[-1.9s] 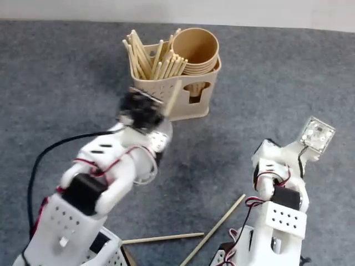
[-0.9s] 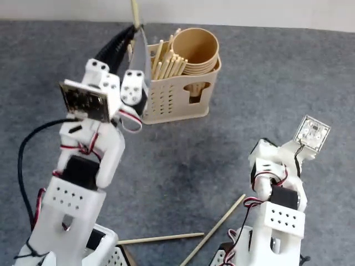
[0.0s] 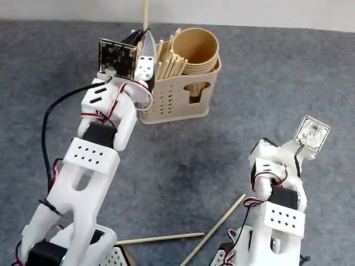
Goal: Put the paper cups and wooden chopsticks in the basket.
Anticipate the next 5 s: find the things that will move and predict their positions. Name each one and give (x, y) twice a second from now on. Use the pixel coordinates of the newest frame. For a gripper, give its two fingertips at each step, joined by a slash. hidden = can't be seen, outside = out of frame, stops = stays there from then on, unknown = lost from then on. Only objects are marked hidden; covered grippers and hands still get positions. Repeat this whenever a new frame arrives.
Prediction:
wooden chopstick: (145, 35) (156, 78) stops
wooden chopstick: (210, 234) (210, 234) (210, 234) (210, 234) (210, 234) (210, 234) (210, 234) (210, 234) (210, 234) (209, 233) (209, 227)
left gripper: (142, 29)/(148, 29) (134, 39)/(153, 40) (141, 65)/(160, 68) (139, 108)/(156, 112) (115, 129)/(133, 132) (103, 138)/(122, 139) stops
right gripper: (263, 139)/(266, 139) (262, 139)/(265, 139) (262, 139)/(265, 139) (258, 145)/(262, 145) (250, 158)/(257, 159) (244, 174)/(254, 176) (236, 189)/(249, 193) (232, 195)/(245, 201) (232, 196)/(245, 204) (233, 199)/(237, 203) (234, 189)/(239, 192)

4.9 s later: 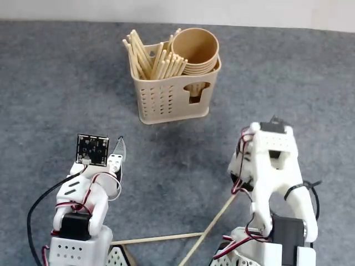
wooden chopstick: (209, 229) (211, 212) (198, 163) (190, 103) (190, 29) (168, 22) (152, 60) (147, 75) (144, 82) (144, 87) (144, 87)
right gripper: (234, 192)/(238, 194) (240, 170)/(244, 172) (222, 127)/(226, 129) (211, 76)/(215, 78) (211, 13)/(215, 13) (179, 0)/(183, 1) (155, 33)/(159, 34) (149, 49)/(161, 47) (148, 58)/(170, 52) (166, 79)/(183, 75) (196, 115)/(199, 114)

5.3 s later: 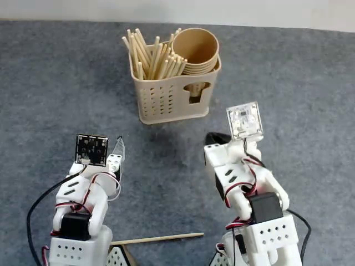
left gripper: (101, 136)/(120, 136) (101, 135)/(119, 134) (121, 141)/(138, 143) (156, 170)/(168, 181) (171, 195)/(179, 208) (171, 212)/(177, 225) (171, 226)/(174, 239) (172, 224)/(174, 234) (172, 223)/(173, 228) stops
right gripper: (208, 134)/(211, 132) (226, 134)/(229, 134) (244, 134)/(247, 133) (251, 134)/(254, 133) (260, 135)/(263, 135) (273, 136)/(275, 136) (282, 137)/(285, 137) stops

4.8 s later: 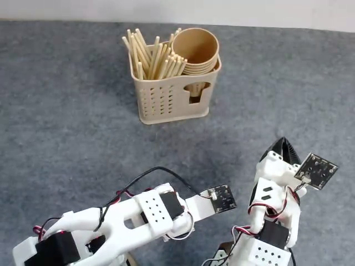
wooden chopstick: hidden hidden hidden hidden hidden (145, 75) (140, 56) (141, 54) (146, 64) (152, 73) (154, 76)
left gripper: (169, 224)/(170, 227) (169, 218)/(170, 221) (169, 206)/(170, 209) (162, 150)/(165, 153) (155, 94)/(159, 96) (147, 45)/(152, 47) (136, 29)/(142, 30) (129, 28)/(139, 29) (123, 37)/(141, 39) (118, 47)/(142, 48) (107, 64)/(125, 66)
right gripper: (282, 137)/(285, 137) (283, 137)/(285, 137) (283, 137)/(285, 137) (272, 136)/(275, 136) (262, 134)/(264, 134) (253, 132)/(255, 132) (251, 132)/(254, 132) (250, 132)/(252, 132) stops

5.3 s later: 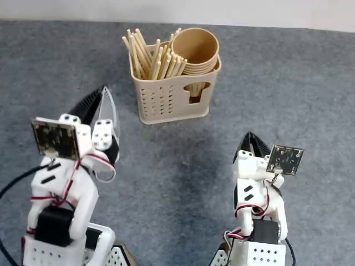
left gripper: (104, 85)/(106, 86) (106, 107)/(108, 108) (106, 120)/(108, 121) (101, 135)/(103, 135) (98, 164)/(100, 164) (93, 184)/(95, 184) (92, 184)/(94, 185) stops
right gripper: (248, 132)/(251, 132) (248, 132)/(251, 132) (248, 132)/(250, 132) (230, 133)/(233, 133) (200, 142)/(202, 141) (187, 158)/(189, 156) (198, 169)/(200, 168) (209, 180)/(212, 179) (216, 187)/(219, 186) stops

